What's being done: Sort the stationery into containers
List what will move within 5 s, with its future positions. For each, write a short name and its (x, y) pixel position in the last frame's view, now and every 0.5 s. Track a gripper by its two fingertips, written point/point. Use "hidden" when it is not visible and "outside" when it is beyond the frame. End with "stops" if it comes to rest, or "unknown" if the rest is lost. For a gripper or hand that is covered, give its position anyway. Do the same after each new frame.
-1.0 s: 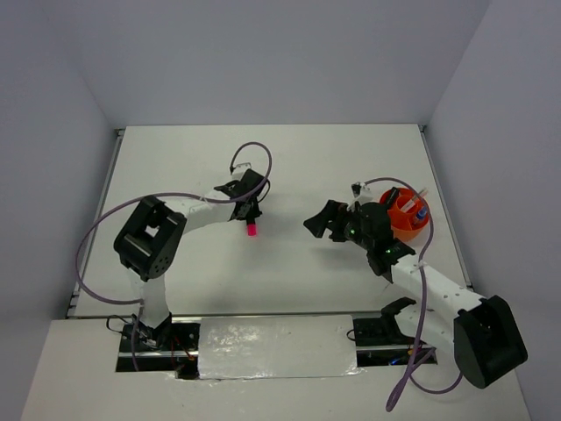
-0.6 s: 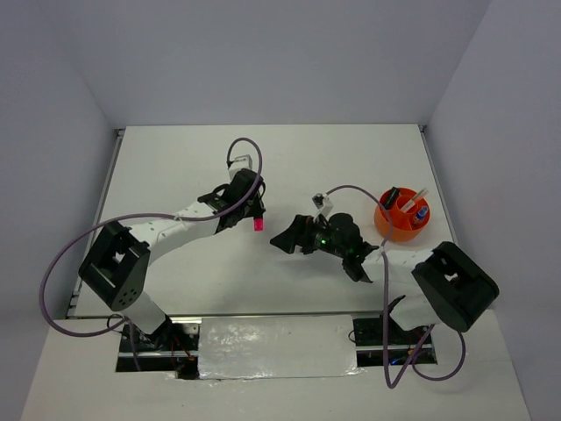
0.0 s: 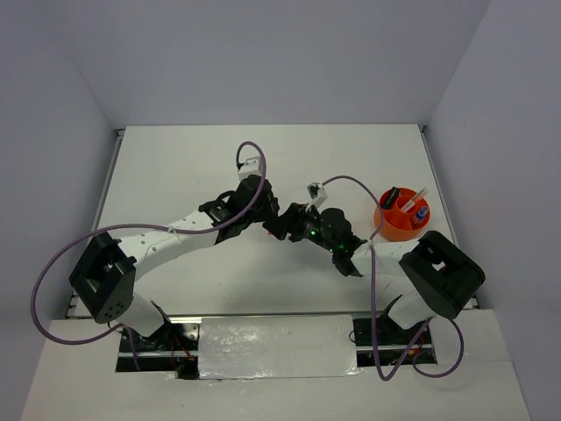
black highlighter with pink cap: (269, 216) (274, 216) (367, 194) (382, 179) (381, 185) (371, 198) (372, 181) (377, 157) (392, 172) (403, 185) (401, 184)
robot's left gripper: (270, 207)/(278, 206) (260, 207)/(288, 203) (192, 180)/(226, 174) (174, 229)/(207, 236) (180, 230)/(212, 237) stops
robot's right gripper: (265, 222)/(277, 221) (271, 219)/(274, 219) (357, 193)/(359, 198) (377, 180)/(382, 183) (375, 186)/(379, 190) (369, 195)/(368, 200) (367, 182)/(365, 188) (366, 156)/(370, 159) (388, 181)/(393, 183) (399, 191)/(404, 194) (397, 191)/(402, 193)

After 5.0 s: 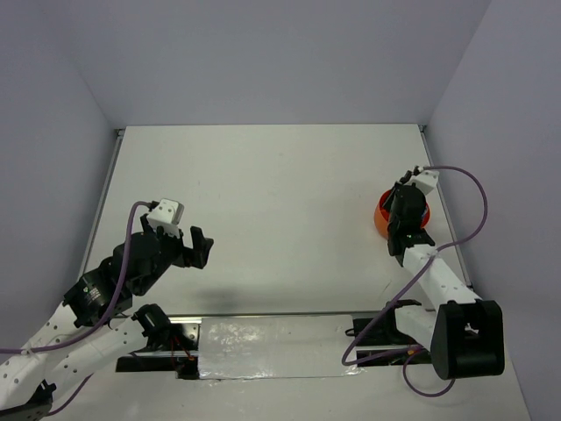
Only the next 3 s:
black highlighter with pink cap: (401, 184) (399, 185) (395, 194) hidden hidden hidden (394, 194)
robot's left gripper: (182, 230)/(213, 239) (181, 229)/(213, 239) (179, 229)/(210, 238) (171, 228)/(205, 233) (134, 219)/(169, 207) (121, 231)/(155, 218) (127, 229)/(161, 218)
robot's right gripper: (397, 191)/(402, 193) (394, 191)/(400, 194) (392, 188)/(403, 194) (374, 170)/(404, 179) (375, 200)/(410, 200) (395, 225)/(432, 223) (395, 229)/(432, 228)

